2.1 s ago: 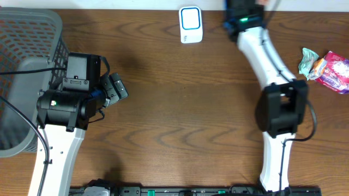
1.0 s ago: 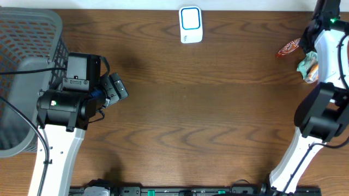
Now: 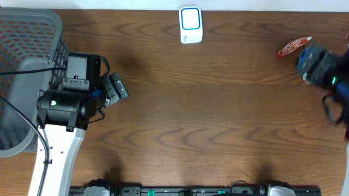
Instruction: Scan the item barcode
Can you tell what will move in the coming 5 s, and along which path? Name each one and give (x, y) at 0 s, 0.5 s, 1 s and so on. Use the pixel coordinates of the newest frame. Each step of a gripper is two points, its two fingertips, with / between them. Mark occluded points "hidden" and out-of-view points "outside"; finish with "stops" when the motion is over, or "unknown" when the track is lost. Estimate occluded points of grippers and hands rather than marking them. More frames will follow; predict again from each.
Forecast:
robot's right gripper: (302, 55)/(339, 70) (279, 119)/(313, 132) (275, 134)/(309, 148) (275, 134)/(309, 148) (279, 124)/(314, 135) (255, 115)/(286, 111) (242, 118)/(271, 107) (240, 115)/(268, 104) (246, 111)/(275, 106) (249, 112)/(278, 110) (249, 112)/(279, 110)

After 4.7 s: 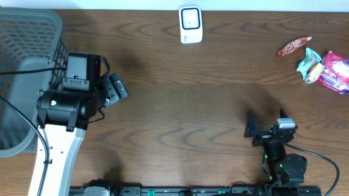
robot's left gripper: (90, 98)/(119, 86) (90, 98)/(119, 86) (90, 98)/(119, 86) (90, 98)/(119, 86) (90, 98)/(119, 86) (94, 114)/(123, 105) (109, 117)/(136, 120) (107, 122)/(134, 127) (104, 122)/(132, 126) (101, 109)/(129, 113) (92, 111)/(121, 111)

